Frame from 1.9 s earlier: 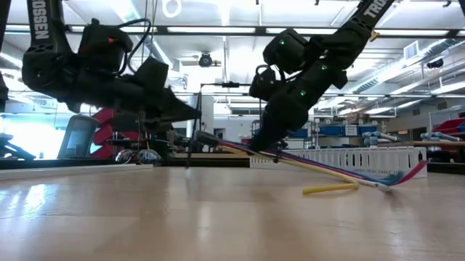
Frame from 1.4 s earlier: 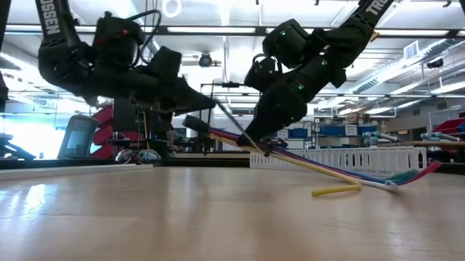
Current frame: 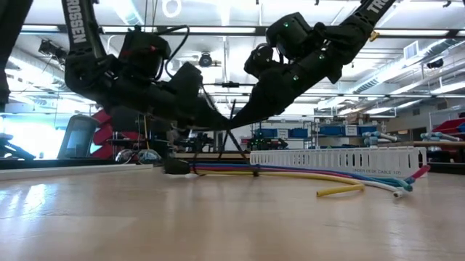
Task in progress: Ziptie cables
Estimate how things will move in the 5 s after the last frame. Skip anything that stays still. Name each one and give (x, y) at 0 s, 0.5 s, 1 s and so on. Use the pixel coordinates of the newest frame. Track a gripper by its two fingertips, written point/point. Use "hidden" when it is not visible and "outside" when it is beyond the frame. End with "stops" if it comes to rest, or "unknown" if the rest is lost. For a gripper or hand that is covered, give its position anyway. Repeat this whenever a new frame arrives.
black zip tie: (217, 144) (218, 143) (218, 143) (219, 142) (220, 140) (221, 138) (220, 139) (219, 138) (222, 135) stops
robot's left gripper: (233, 126)/(233, 126) (233, 127)/(234, 127) (233, 126)/(233, 126) (231, 126)/(234, 123) (225, 124)/(228, 120) (219, 131)/(225, 126) (213, 136)/(219, 133) (211, 132)/(215, 129) (216, 127)/(222, 122) (213, 131)/(215, 132) (214, 133)/(212, 134)
robot's right gripper: (230, 124)/(230, 125) (226, 119)/(226, 120) (225, 117)/(225, 117) (225, 117)/(225, 117) (226, 114)/(226, 114) (223, 109)/(223, 109) (225, 113)/(225, 113) (223, 109)/(223, 109) (221, 104)/(221, 104) (220, 102)/(220, 102) (221, 100)/(221, 100)

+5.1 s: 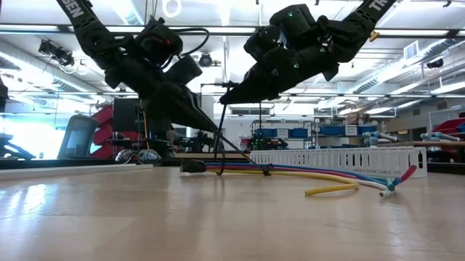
black zip tie: (221, 133) (219, 132) (217, 131) (216, 130) (217, 128) (218, 126) (218, 125) (215, 122) (213, 124) (210, 128) (204, 135)
robot's left gripper: (216, 130)/(214, 130) (217, 133)/(215, 133) (217, 135)/(214, 135) (218, 129)/(215, 128) (216, 127)/(213, 126) (215, 127)/(214, 127) (218, 129)/(215, 127) (220, 119)/(214, 116) (218, 123)/(216, 123) (211, 131)/(210, 130) (205, 144)/(204, 143)
robot's right gripper: (221, 100)/(221, 100) (218, 95)/(218, 95) (222, 101)/(222, 101) (218, 93)/(218, 93) (216, 87)/(216, 87) (216, 86)/(216, 86) (217, 88)/(217, 88) (214, 81)/(214, 81) (214, 80)/(214, 80) (212, 81)/(212, 81) (222, 77)/(222, 77)

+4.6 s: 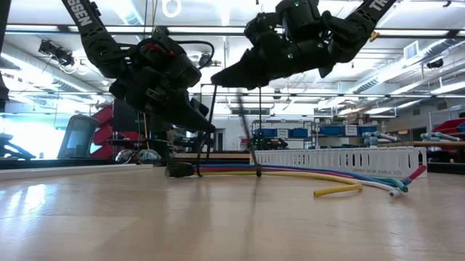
multicolored cable bundle: (300, 173) (299, 174) (299, 174) (299, 174) (299, 174) (299, 174) (300, 174) (301, 174) (302, 174) (307, 174) (316, 174)
black zip tie: (209, 128) (203, 136) (203, 135) (204, 132) (204, 129) (204, 125) (205, 124) (207, 124) (212, 128) (220, 131) (229, 135)
robot's left gripper: (210, 132)/(209, 131) (205, 144)/(204, 143) (205, 141)/(204, 140) (206, 138)/(205, 137) (208, 132)/(206, 131) (209, 129)/(207, 128) (213, 125)/(211, 124) (214, 127)/(212, 126) (210, 134)/(209, 133) (224, 131)/(224, 131) (226, 135)/(227, 135)
robot's right gripper: (211, 77)/(211, 77) (231, 90)/(231, 90) (215, 115)/(214, 114) (209, 115)/(207, 114) (209, 114)/(207, 113) (207, 108)/(205, 107) (204, 107)/(204, 107) (204, 86)/(204, 86) (227, 77)/(227, 77) (253, 116)/(253, 116) (232, 123)/(232, 123)

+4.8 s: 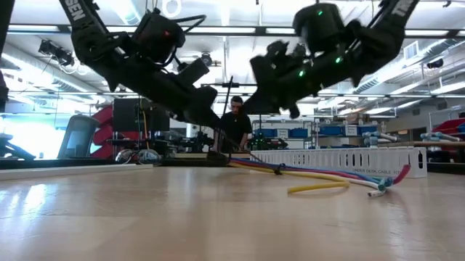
multicolored cable bundle: (314, 173) (315, 174) (315, 174) (319, 175) (324, 175) stops
black zip tie: (223, 129) (233, 132) (250, 137) (269, 139) (280, 135) stops
robot's left gripper: (222, 126)/(224, 126) (234, 132)/(235, 133) (253, 116)/(254, 116) (280, 139)/(281, 139) (280, 140)/(281, 140) (278, 140)/(279, 140) stops
robot's right gripper: (239, 108)/(239, 108) (230, 123)/(232, 124) (260, 120)/(263, 120) (284, 140)/(286, 138) (293, 142)/(296, 140) (286, 130)/(290, 131) (274, 125)/(279, 125) (271, 123)/(276, 124) (269, 125)/(269, 125) (268, 123)/(268, 123) (271, 91)/(271, 91)

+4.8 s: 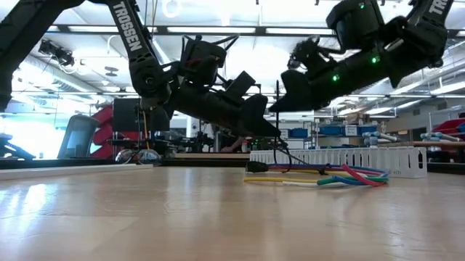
robot's left gripper: (276, 137)/(278, 137) (272, 152)/(274, 152) (271, 143)/(273, 143) (270, 143)/(273, 143) (270, 142)/(273, 142) (270, 142)/(273, 142) (271, 142)/(273, 142) (272, 140)/(274, 140) (271, 145)/(273, 145) (271, 142)/(273, 142) (270, 138)/(272, 138)
robot's right gripper: (269, 107)/(269, 107) (281, 68)/(281, 68) (294, 114)/(294, 114) (272, 133)/(274, 133) (270, 132)/(276, 132) (269, 131)/(272, 131) (270, 131)/(270, 131) (268, 106)/(268, 106) (282, 79)/(282, 79) (300, 106)/(300, 106) (274, 127)/(282, 126)

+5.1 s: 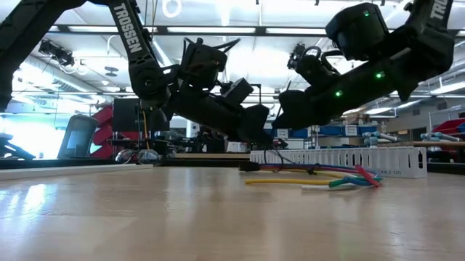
multicolored cable bundle: (318, 175) (318, 175) (318, 174) (318, 174) (319, 173) (319, 175) (331, 173) (334, 168) (333, 172) stops
black zip tie: (275, 133) (275, 133) (275, 131) (275, 130) (274, 128) (280, 139) (287, 135) (292, 117) (293, 125) (294, 129) (294, 129)
robot's left gripper: (269, 140)/(271, 140) (269, 140)/(271, 140) (270, 139)/(271, 140) (271, 137)/(272, 137) (271, 137)/(272, 137) (272, 158)/(273, 158) (285, 153)/(286, 153) (292, 129)/(293, 129) (292, 139)/(293, 138) stops
robot's right gripper: (273, 124)/(282, 122) (268, 124)/(275, 123) (268, 124)/(274, 124) (270, 124)/(270, 124) (272, 112)/(272, 112) (285, 94)/(285, 94) (315, 123)/(315, 123) (307, 140)/(307, 140) (291, 124)/(291, 124) (294, 129)/(295, 128) (289, 123)/(289, 122)

